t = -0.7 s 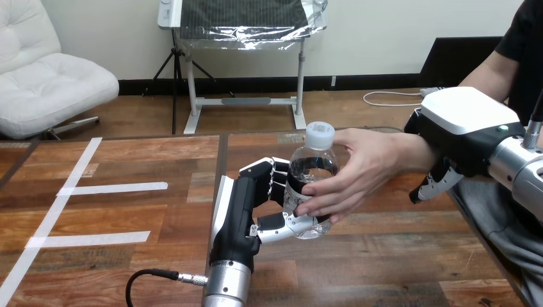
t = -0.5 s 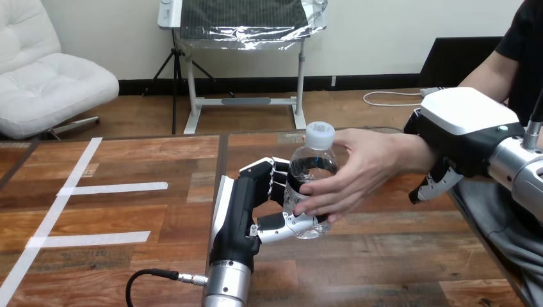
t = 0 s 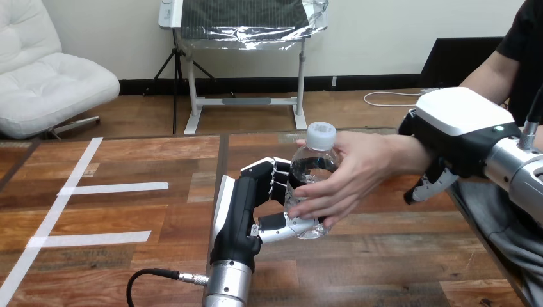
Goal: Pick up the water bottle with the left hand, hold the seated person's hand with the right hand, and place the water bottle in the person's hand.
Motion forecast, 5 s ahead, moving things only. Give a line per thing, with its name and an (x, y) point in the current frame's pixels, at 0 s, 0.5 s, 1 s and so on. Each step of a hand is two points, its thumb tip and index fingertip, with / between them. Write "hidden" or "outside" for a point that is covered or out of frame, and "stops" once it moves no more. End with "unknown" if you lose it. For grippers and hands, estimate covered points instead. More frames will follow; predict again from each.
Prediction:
clear water bottle with white cap: (313, 181) (312, 181) (313, 180) (316, 179) (319, 177) (325, 172) (339, 163) (361, 154) (382, 158) (388, 162) (393, 171)
left robot hand: (327, 216)/(311, 169) (326, 214)/(310, 168) (327, 212)/(311, 166) (332, 211)/(314, 165) (336, 211)/(316, 163) (350, 209)/(323, 158) (373, 208)/(334, 143) (401, 207)/(347, 125) (418, 212)/(366, 128) stops
right robot hand: (406, 200)/(400, 136) (402, 201)/(395, 137) (401, 202)/(392, 137) (403, 203)/(394, 137) (405, 203)/(395, 136) (414, 204)/(398, 136) (428, 205)/(401, 133) (435, 204)/(402, 126) (434, 204)/(411, 120) stops
human hand (person's left) on the right: (297, 142)/(294, 193) (293, 147)/(284, 183) (293, 150)/(281, 175) (299, 149)/(288, 170) (305, 148)/(295, 166) (314, 145)/(305, 163) (329, 138)/(318, 156) (351, 127)/(339, 142) (373, 130)/(363, 143) (382, 136)/(371, 151) (389, 146)/(376, 163)

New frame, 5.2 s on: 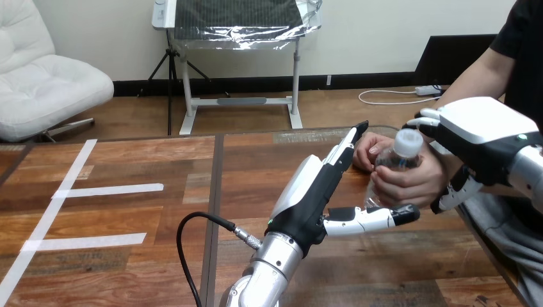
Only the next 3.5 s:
clear water bottle with white cap: (395, 176) (400, 182) (403, 182) (414, 179) (425, 176) hidden (469, 135) (474, 126)
left robot hand: (418, 212)/(367, 123) (408, 195)/(363, 123) (393, 187)/(354, 126) (373, 199)/(341, 145) (344, 203)/(322, 154) (320, 202)/(304, 153) (304, 205)/(290, 153) (294, 211)/(282, 157)
right robot hand: (434, 209)/(409, 124) (435, 209)/(410, 133) (427, 199)/(406, 129) (403, 177)/(395, 114) (371, 168)/(371, 114) (349, 169)/(348, 122) (340, 173)/(335, 130) (339, 177)/(332, 138)
human hand (person's left) on the right: (390, 152)/(377, 170) (394, 153)/(378, 172) (396, 154)/(383, 171) (407, 151)/(393, 166) (418, 148)/(404, 160) outside (469, 104)/(453, 114) (474, 96)/(457, 105)

